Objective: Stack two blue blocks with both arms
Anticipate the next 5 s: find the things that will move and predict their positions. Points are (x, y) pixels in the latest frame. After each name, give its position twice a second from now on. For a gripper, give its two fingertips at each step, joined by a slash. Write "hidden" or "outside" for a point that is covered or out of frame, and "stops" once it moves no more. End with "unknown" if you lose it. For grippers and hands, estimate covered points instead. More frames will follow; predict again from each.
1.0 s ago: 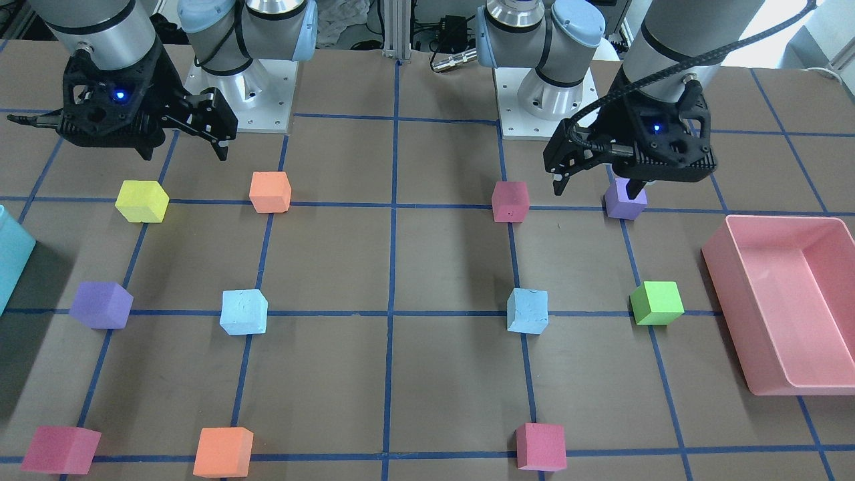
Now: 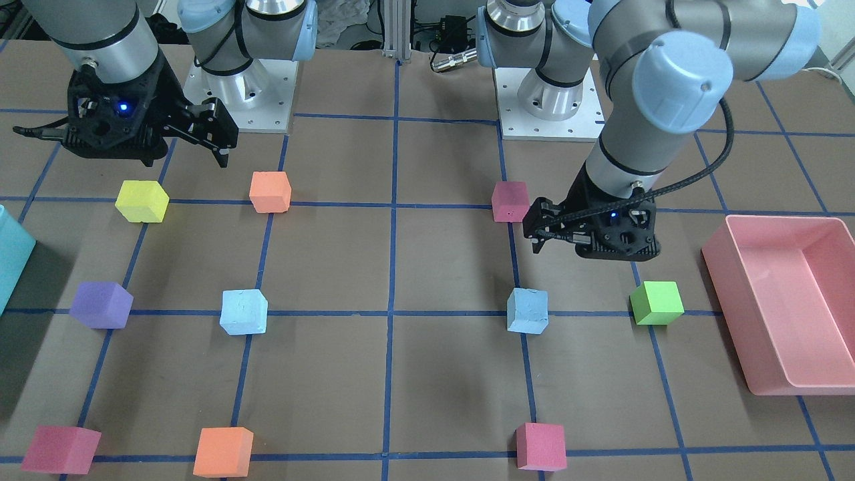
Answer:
light blue block: (244, 311) (244, 311) (244, 311) (244, 312) (244, 312) (256, 319) (290, 337) (330, 342) (371, 343) (392, 343) (392, 342)
robot's left gripper: (595, 250)/(537, 247) (567, 286)/(515, 284) (556, 300)/(506, 298) (554, 310)/(505, 309) (552, 310)/(504, 308) (550, 309)/(503, 307) (549, 310)/(502, 308) (545, 312)/(505, 310) (543, 315)/(515, 314) (554, 319)/(524, 318) (554, 324)/(525, 323)
robot's right gripper: (223, 164)/(155, 163) (234, 232)/(172, 232) (248, 299)/(191, 303) (261, 310)/(209, 314) (265, 309)/(215, 313) (255, 319)/(225, 321) (288, 333)/(256, 335) (368, 351)/(337, 350) (401, 343)/(372, 342) (404, 340)/(376, 340) (412, 339)/(360, 337)

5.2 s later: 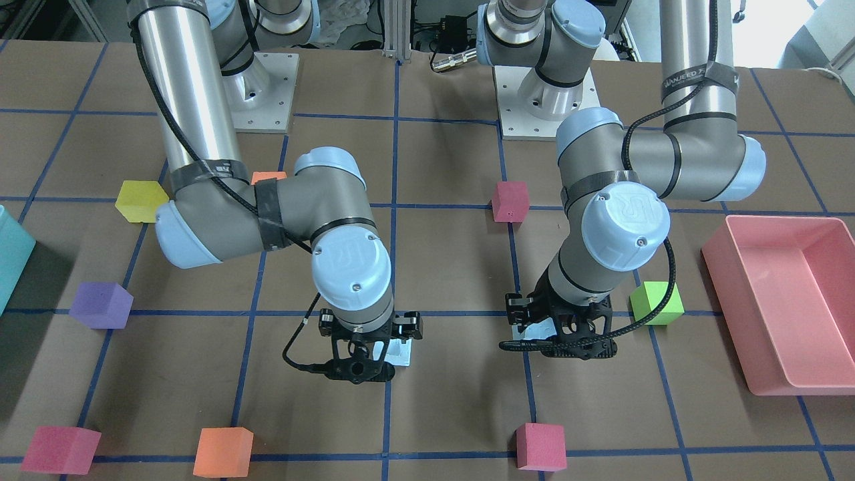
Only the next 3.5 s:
light blue block: (537, 323) (498, 328) (457, 329) (415, 329) (391, 328) stops
robot's left gripper: (551, 327)/(522, 326) (518, 330)/(488, 332) (441, 328)/(410, 330) (413, 329)/(383, 330) (409, 329)/(378, 330) (451, 327)/(394, 327) (546, 289)/(483, 288) (595, 199)/(526, 196)
robot's right gripper: (401, 338)/(348, 335) (310, 310)/(248, 305) (236, 231)/(170, 226) (226, 186)/(160, 180) (226, 161)/(159, 155) (226, 154)/(159, 148) stops

